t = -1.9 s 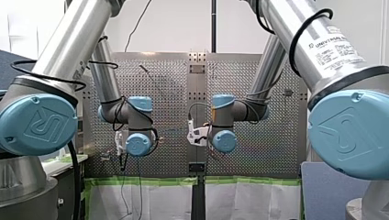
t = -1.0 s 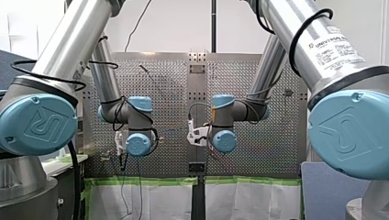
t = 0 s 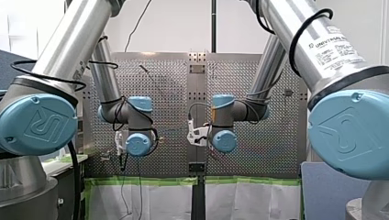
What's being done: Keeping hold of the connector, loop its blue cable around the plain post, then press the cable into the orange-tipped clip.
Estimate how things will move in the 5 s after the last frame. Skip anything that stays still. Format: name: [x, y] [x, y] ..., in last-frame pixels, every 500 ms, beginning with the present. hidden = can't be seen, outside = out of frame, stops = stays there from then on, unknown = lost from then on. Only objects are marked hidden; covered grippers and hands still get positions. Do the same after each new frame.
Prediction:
blue cable with connector: [139, 170] [139, 170] [139, 170] [139, 170] [139, 173] [137, 177] [137, 177] [137, 174] [137, 169] [139, 162] [138, 153]
robot's left gripper: [153, 134] [153, 134] [153, 134] [153, 134] [154, 139] [153, 147] [153, 147] [153, 147] [149, 139] [150, 119] [148, 97]
robot's right gripper: [209, 130] [209, 130] [209, 130] [209, 130] [207, 131] [207, 145] [207, 145] [207, 146] [201, 130] [198, 103] [199, 79]

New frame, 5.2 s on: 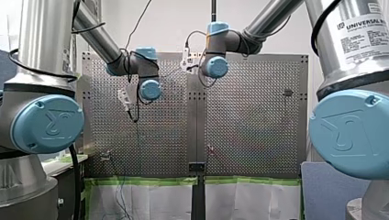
blue cable with connector: [137, 150] [134, 139] [126, 132] [122, 128] [121, 130] [118, 131] [121, 133] [124, 135] [126, 137] [129, 139] [131, 138]
robot's left gripper: [145, 87] [142, 61] [134, 33] [131, 30] [129, 45] [122, 66] [126, 70] [133, 78] [134, 82] [140, 92] [141, 94]
robot's right gripper: [199, 67] [202, 39] [203, 47] [202, 56] [202, 59] [203, 60] [204, 69] [201, 82] [195, 97] [193, 116] [193, 130]

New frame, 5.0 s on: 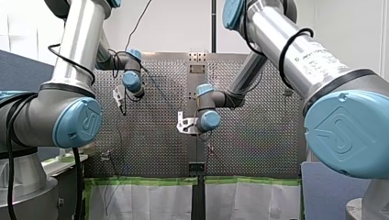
blue cable with connector: [131, 138] [134, 137] [137, 136] [138, 134] [138, 131] [139, 129] [139, 128] [140, 128] stops
robot's right gripper: [193, 130] [194, 137] [194, 155] [198, 173] [206, 191] [213, 217] [215, 207] [219, 194] [227, 180] [235, 158] [231, 143]

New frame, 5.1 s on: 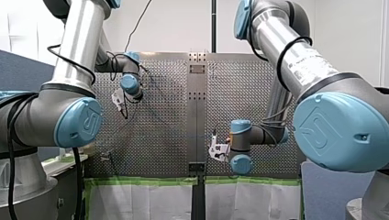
robot's left gripper: [139, 96] [139, 96] [138, 99] [137, 107] [131, 107] [133, 112] [131, 110] [129, 107] [126, 84] [129, 55] [137, 45]
robot's right gripper: [230, 145] [231, 159] [233, 161] [232, 161] stops

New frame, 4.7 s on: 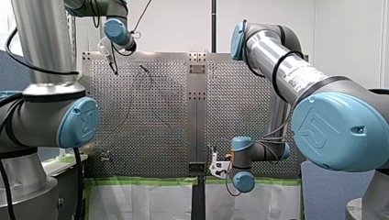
robot's left gripper: [131, 46] [141, 47] [149, 53] [139, 65] [126, 65] [122, 55] [129, 48] [138, 50] [135, 50] [132, 50] [131, 50]

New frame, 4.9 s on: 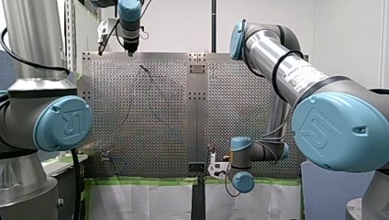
robot's left gripper: [132, 50] [131, 50] [146, 54] [159, 59] [159, 71] [161, 70] [163, 75] [155, 81] [151, 83] [152, 98] [152, 104]

